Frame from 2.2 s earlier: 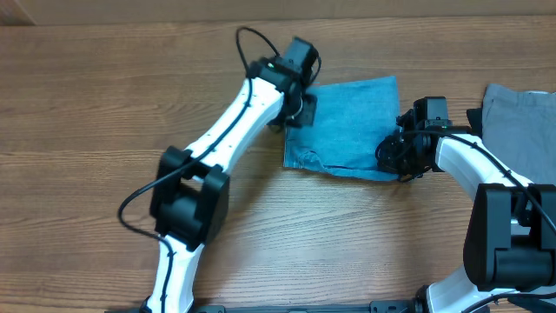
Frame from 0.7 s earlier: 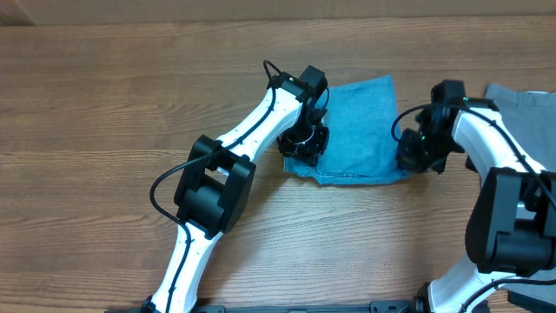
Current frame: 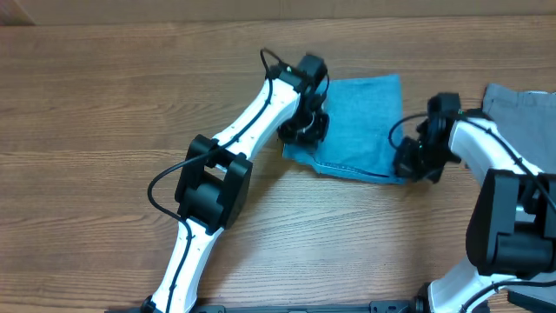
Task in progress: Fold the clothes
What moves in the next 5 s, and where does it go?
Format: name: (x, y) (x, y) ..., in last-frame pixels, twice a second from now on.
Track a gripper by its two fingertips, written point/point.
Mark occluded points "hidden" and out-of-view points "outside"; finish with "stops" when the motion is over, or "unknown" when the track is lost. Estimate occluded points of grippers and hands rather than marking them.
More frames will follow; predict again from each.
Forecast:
robot's left gripper: (314, 143)/(314, 143) (300, 102)/(301, 102) (288, 158)/(288, 158) (293, 116)/(293, 116) (301, 54)/(301, 54) (297, 91)/(298, 91) (278, 30)/(281, 30) (278, 78)/(278, 78) (293, 121)/(293, 121) (293, 120)/(293, 120) (290, 104)/(291, 104)
robot's right gripper: (398, 173)/(399, 173) (402, 124)/(402, 124) (385, 149)/(385, 149) (384, 139)/(384, 139) (402, 80)/(402, 80) (377, 111)/(377, 111) (388, 78)/(391, 79) (399, 71)/(399, 71) (381, 99)/(385, 101) (382, 92)/(387, 95) (414, 69)/(416, 70)

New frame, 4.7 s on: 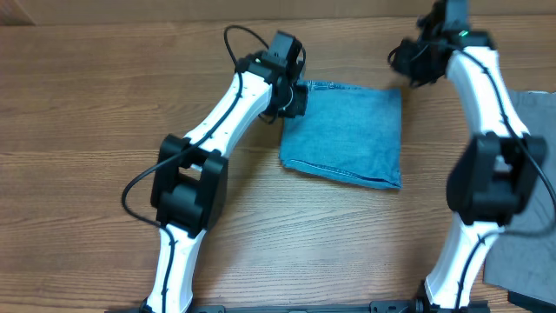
folded blue denim garment: (342, 134) (342, 134) (342, 134) (342, 134) (342, 133) (339, 131) (337, 129) (323, 120) (307, 110) (291, 99) (181, 91)
robot's left gripper: (294, 108)/(294, 108) (286, 128)/(286, 128) (283, 138)/(283, 138) (259, 110)/(283, 106) (275, 128)/(307, 121) (281, 131)/(313, 124) (287, 130)/(309, 127) (308, 123)/(310, 123) (306, 123)/(308, 123) (266, 106)/(268, 105) (169, 48)/(171, 47)
robot's right gripper: (394, 63)/(400, 65) (397, 126)/(398, 126) (383, 153)/(383, 153) (395, 123)/(395, 123) (357, 122)/(357, 122) (342, 141)/(342, 141) (335, 139)/(335, 139) (334, 139)/(334, 139) (336, 139)/(342, 142) (426, 92)/(450, 114) (439, 105)/(468, 134)

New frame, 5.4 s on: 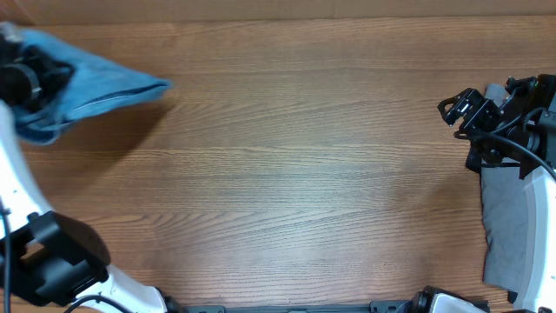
folded blue denim garment: (74, 85) (30, 98) (47, 114) (55, 122) (44, 126) (32, 130) (30, 135) (29, 137) stops
robot's left gripper: (64, 73)/(65, 71) outside (26, 119)/(27, 117) (37, 149)/(37, 147) (32, 155)/(32, 152) (19, 160)/(19, 157) (25, 193)/(23, 153) outside outside outside (29, 194)/(29, 194)

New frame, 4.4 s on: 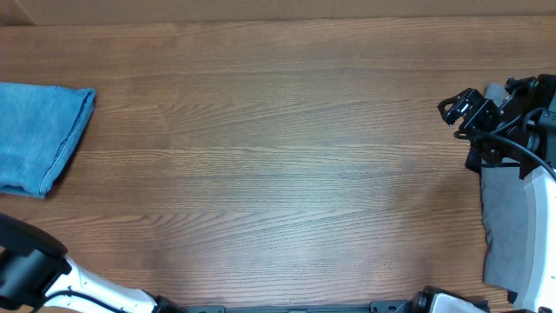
robot's left gripper: outside (28, 194)/(28, 194) (12, 183)/(12, 183) (45, 83)/(45, 83) (154, 69)/(160, 65) (135, 78)/(178, 55) stops

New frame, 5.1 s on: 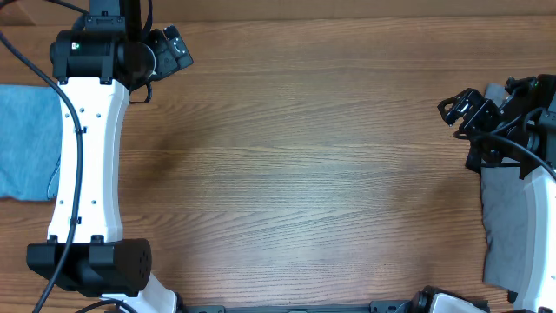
robot's left gripper: (134, 78)/(178, 55) (134, 78)/(178, 55) (134, 78)/(178, 55) (134, 78)/(178, 55) (134, 78)/(178, 55) (134, 78)/(178, 55) (134, 78)/(178, 55) (134, 78)/(178, 55) (134, 78)/(178, 55) (141, 69)/(142, 68) (32, 129)/(32, 129)
robot's right gripper: (439, 105)/(469, 134) (439, 105)/(469, 134) (439, 105)/(469, 134) (414, 106)/(447, 129) (379, 155)/(427, 140) (393, 180)/(435, 167) (386, 176)/(417, 168) (378, 180)/(413, 177) stops

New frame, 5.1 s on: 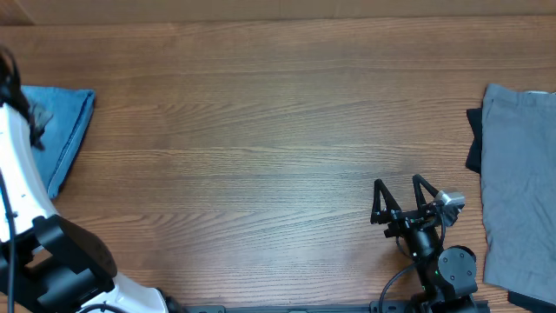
folded blue denim garment: (27, 141) (27, 141) (27, 140) (30, 140) (39, 139) (38, 139) (38, 139) (38, 139) (36, 139) (40, 137) (49, 133)
robot's left gripper: (22, 141)/(22, 141) (21, 169)/(21, 169) (42, 149)/(42, 149) (48, 151)/(49, 151) (78, 140)/(79, 140) (69, 125)/(69, 125) outside/(13, 127) outside/(8, 124) (13, 154)/(20, 147) (20, 150)/(25, 146) (35, 142)/(39, 139)

